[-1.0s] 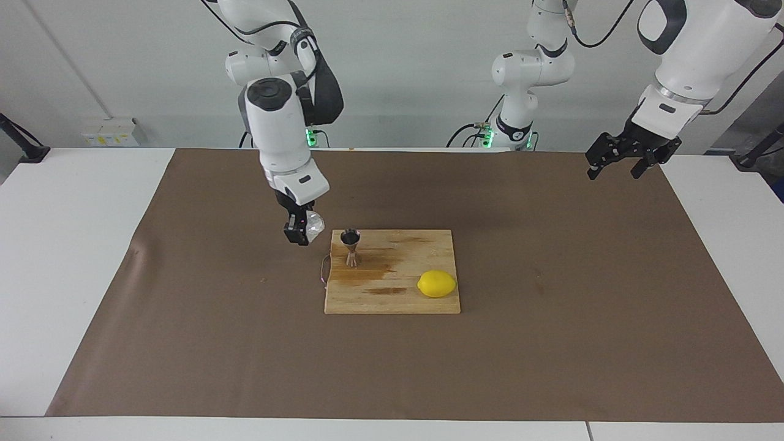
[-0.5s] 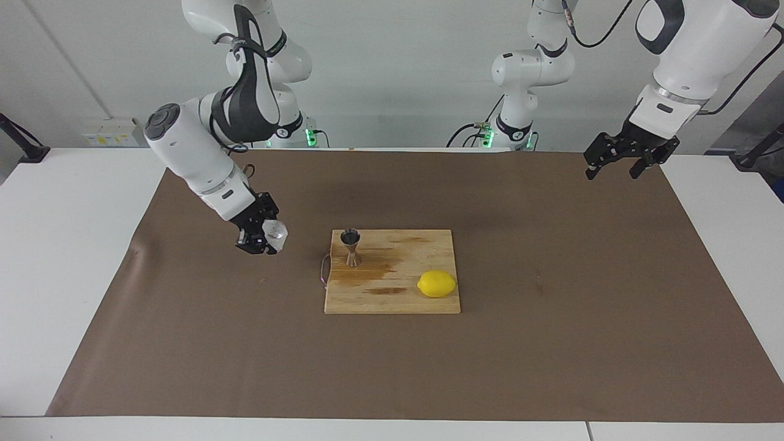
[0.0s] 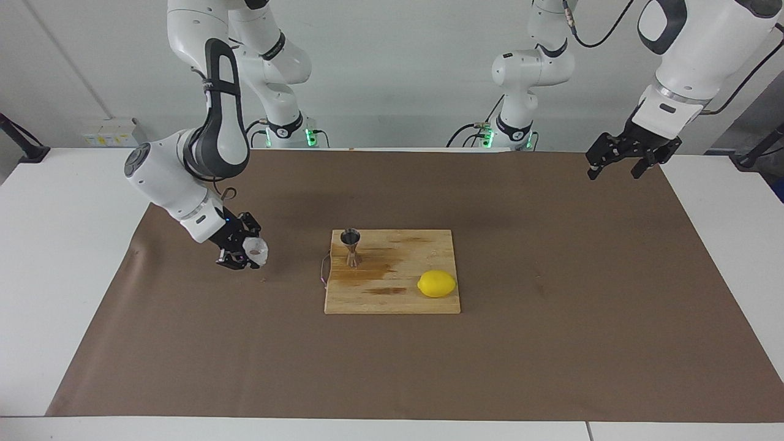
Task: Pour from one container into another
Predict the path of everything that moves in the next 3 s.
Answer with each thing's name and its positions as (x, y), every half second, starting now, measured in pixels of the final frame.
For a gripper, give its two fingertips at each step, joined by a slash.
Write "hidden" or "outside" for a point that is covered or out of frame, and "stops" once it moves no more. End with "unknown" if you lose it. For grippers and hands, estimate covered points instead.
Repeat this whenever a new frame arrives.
small translucent white cup: (255, 250) (249, 261) stops
robot's right gripper: (257, 267)/(264, 251) (253, 276)/(257, 260) (251, 284)/(259, 257) (239, 258)/(255, 228) (228, 248)/(258, 226) (214, 209)/(252, 205) (187, 161)/(229, 161)

